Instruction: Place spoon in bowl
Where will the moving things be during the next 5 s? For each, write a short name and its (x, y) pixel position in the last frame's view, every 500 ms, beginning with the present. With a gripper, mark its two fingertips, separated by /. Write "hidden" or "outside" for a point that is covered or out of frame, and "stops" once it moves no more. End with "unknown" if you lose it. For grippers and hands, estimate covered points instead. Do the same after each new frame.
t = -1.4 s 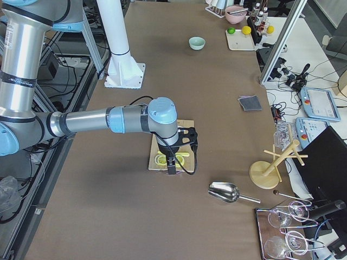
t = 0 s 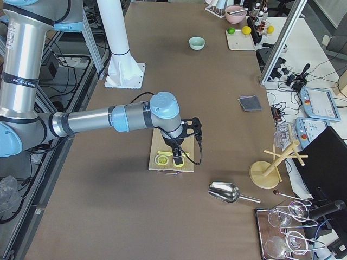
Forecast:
mint green bowl: (197, 43) (197, 43) (197, 43) (197, 43) (197, 43) (196, 45) (191, 57) (187, 67) (186, 71) stops
robot's left gripper: outside (209, 8)/(205, 11) (205, 25)/(202, 29) (201, 35)/(199, 39) (199, 40)/(197, 42) (200, 42)/(199, 42) (196, 53)/(196, 53) (189, 66)/(189, 67) (190, 66)/(189, 67) (206, 35)/(202, 40) (214, 8)/(209, 13)
robot's right gripper: (177, 143)/(180, 161) (180, 140)/(183, 159) (180, 141)/(182, 159) (179, 141)/(182, 160) (179, 142)/(181, 160) (179, 142)/(181, 160) (178, 142)/(180, 161) (178, 142)/(179, 161) (179, 142)/(180, 160) (183, 136)/(182, 153) (184, 128)/(181, 144)

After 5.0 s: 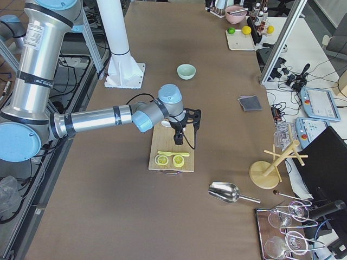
white spoon: (172, 125) (172, 125) (172, 125) (172, 125) (173, 124) (173, 123) (176, 112) (182, 94) (187, 76) (188, 71) (187, 74)
robot's right gripper: (184, 128)/(181, 143) (180, 122)/(176, 135) (175, 121)/(172, 131) (178, 122)/(176, 129) (179, 122)/(176, 129) (178, 124)/(177, 126) (180, 114)/(180, 115) (188, 89)/(187, 90) (195, 72)/(194, 73) (192, 69)/(192, 70) (194, 67)/(189, 71)

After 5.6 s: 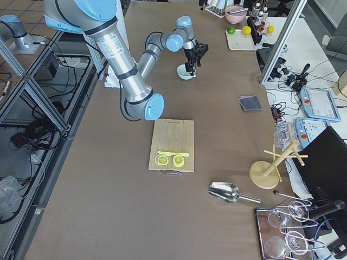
robot's left gripper: (206, 5)/(202, 10) outside/(199, 2) outside outside stops
robot's right gripper: (198, 68)/(192, 76) (203, 83)/(200, 93) (201, 113)/(202, 126) (184, 149)/(183, 166) (172, 164)/(171, 183) (171, 164)/(170, 183) (170, 163)/(168, 182) (168, 161)/(166, 181) stops

